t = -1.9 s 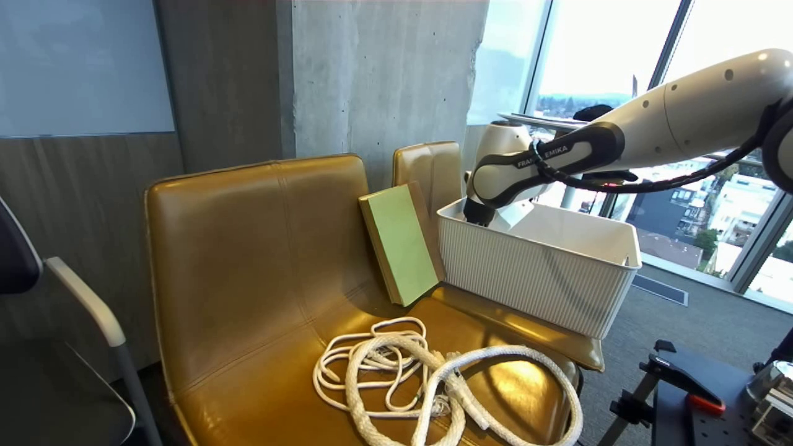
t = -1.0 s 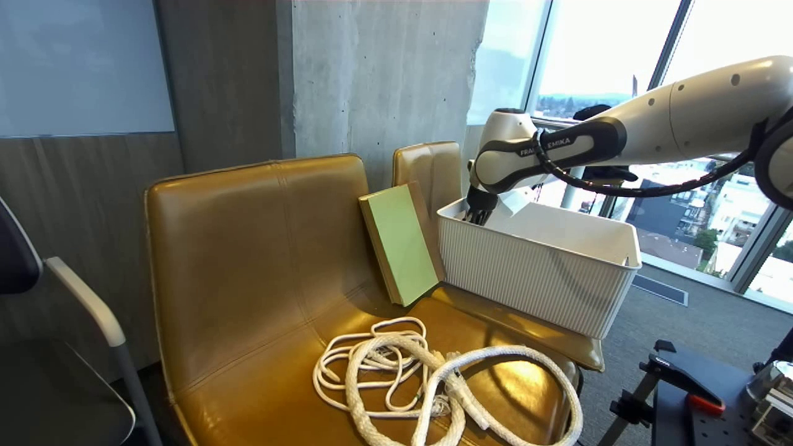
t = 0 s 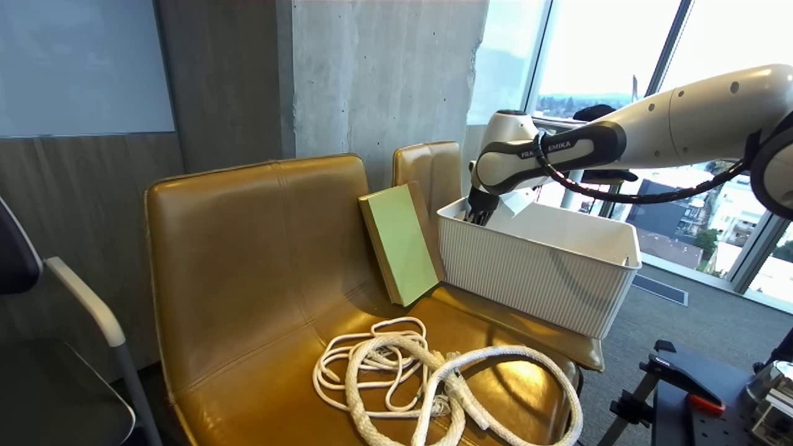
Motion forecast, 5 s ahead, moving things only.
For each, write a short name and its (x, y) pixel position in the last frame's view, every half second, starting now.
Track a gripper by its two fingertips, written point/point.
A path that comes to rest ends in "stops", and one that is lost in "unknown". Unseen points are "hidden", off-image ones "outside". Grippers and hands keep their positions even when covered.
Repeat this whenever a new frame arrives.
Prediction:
short white rope with frayed end: hidden hidden hidden hidden hidden hidden hidden hidden hidden (456, 222) (455, 206)
gripper: (471, 243)/(470, 244) (474, 241)/(464, 250) (477, 247)/(462, 261) (475, 249)/(461, 263) (470, 253)/(464, 259) (469, 254)/(467, 256) (471, 250)/(471, 250) (470, 232)/(470, 232) (469, 217)/(469, 217) (464, 197)/(464, 197) (456, 180)/(456, 180)

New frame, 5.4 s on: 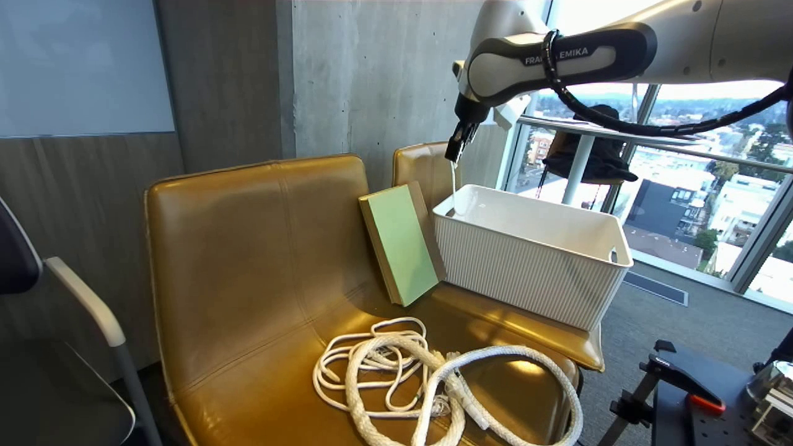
short white rope with frayed end: (455, 193) (442, 170) (427, 161) (434, 142) (439, 176) (458, 212) (487, 250) (494, 272) (463, 289) (429, 294) (418, 310)
gripper: (456, 158)/(456, 158) (450, 135)/(450, 135) (439, 119)/(439, 119) (446, 86)/(446, 86) (448, 103)/(448, 103) (465, 144)/(465, 144) (503, 176)/(503, 176) (523, 204)/(523, 204) (479, 215)/(479, 215) (440, 219)/(440, 219) (438, 225)/(438, 225)

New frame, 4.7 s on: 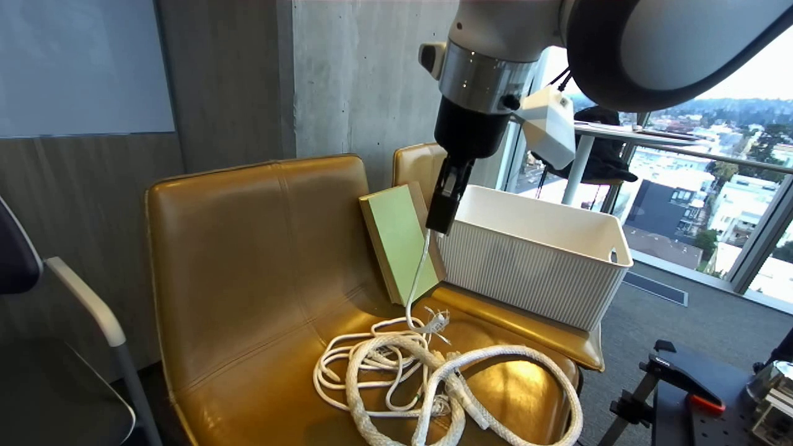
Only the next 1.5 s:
short white rope with frayed end: (423, 295) (412, 324) (390, 354) (390, 354)
gripper: (441, 220)/(441, 220) (439, 226)/(437, 233) (447, 216)/(437, 245) (458, 219)/(445, 255)

